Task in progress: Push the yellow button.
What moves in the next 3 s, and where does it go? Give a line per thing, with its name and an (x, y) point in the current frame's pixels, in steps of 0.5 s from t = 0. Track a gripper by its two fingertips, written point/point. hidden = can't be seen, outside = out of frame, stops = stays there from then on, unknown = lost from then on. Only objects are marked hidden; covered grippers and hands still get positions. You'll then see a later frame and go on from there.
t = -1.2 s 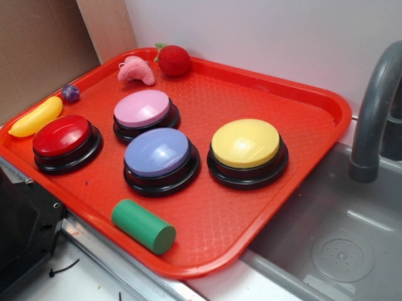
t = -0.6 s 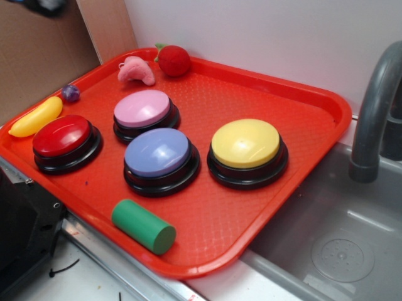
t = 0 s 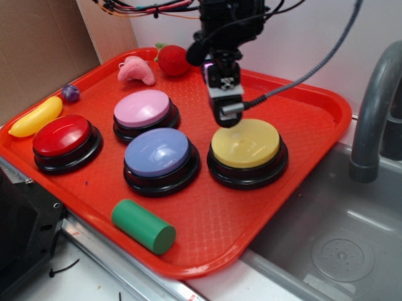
robot's right gripper: (225, 91)/(235, 121) (249, 126)/(255, 161) (246, 123)/(251, 161) (241, 107)/(243, 143) (232, 85)/(235, 121) (222, 72)/(224, 106) (213, 56)/(216, 91)

